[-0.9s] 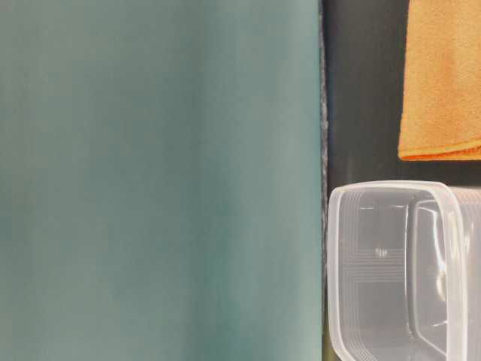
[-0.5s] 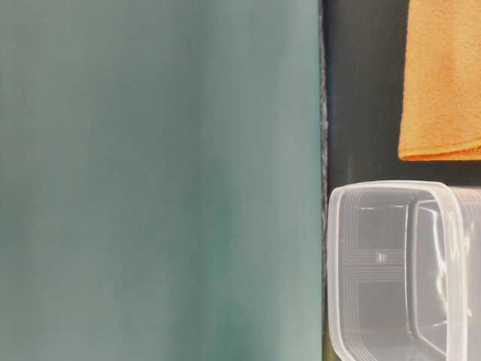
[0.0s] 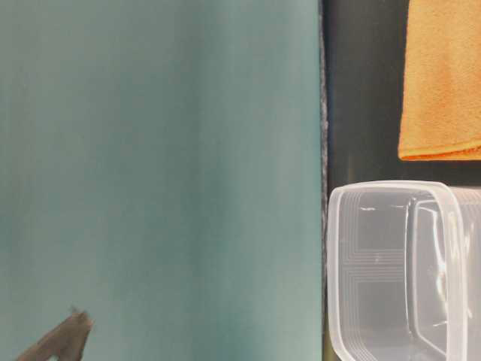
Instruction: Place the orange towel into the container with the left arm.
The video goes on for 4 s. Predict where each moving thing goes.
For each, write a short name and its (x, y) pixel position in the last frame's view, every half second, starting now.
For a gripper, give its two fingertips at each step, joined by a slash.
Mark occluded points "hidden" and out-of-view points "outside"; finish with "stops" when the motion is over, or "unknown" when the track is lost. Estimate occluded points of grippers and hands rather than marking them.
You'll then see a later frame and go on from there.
orange towel: (446, 75) (446, 75) (446, 75) (444, 73) (436, 65) (321, 133) (235, 224) (298, 265) (395, 275)
black robot gripper: (90, 320)/(81, 313) (208, 183)/(202, 174) (373, 78)/(367, 66) (470, 40)/(466, 34) (429, 30)/(425, 25) (294, 117)/(291, 112) (203, 228)/(199, 223) (235, 276)/(225, 266) (265, 298)/(246, 274)

